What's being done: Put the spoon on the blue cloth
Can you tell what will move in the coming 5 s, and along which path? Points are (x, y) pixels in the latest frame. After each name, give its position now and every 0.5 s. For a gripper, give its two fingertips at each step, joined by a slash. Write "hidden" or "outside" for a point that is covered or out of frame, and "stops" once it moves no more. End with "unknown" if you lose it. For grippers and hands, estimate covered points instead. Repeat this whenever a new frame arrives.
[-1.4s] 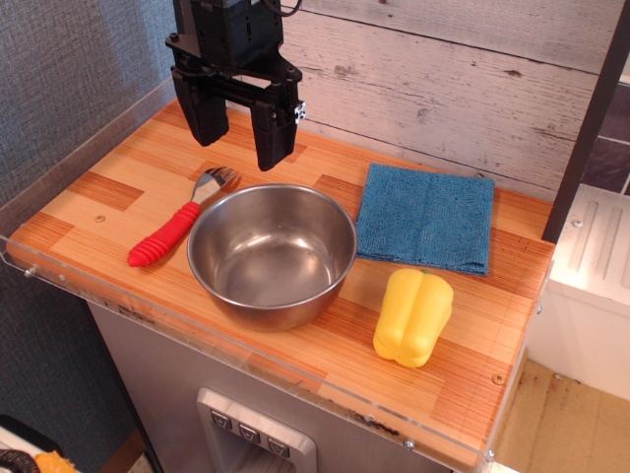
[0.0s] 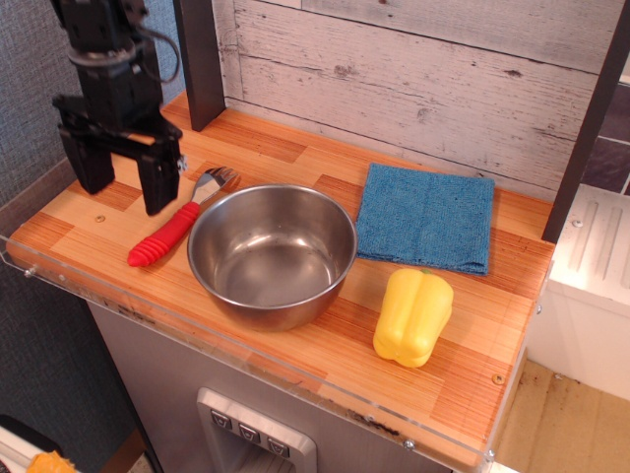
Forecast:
fork with red handle: (181, 219) (181, 219) (180, 219) (184, 209) (236, 153) (299, 114) (413, 141) (416, 208) (417, 225) stops
black robot gripper: (96, 189)/(159, 211) (115, 213)/(171, 236) (135, 233)/(178, 251) (150, 228)/(182, 241) (202, 171)/(236, 182) (268, 134)/(303, 142) (387, 170)/(427, 177) (386, 219)/(435, 227) (371, 187)/(438, 204) (328, 154)/(400, 176) (269, 134)/(334, 155)

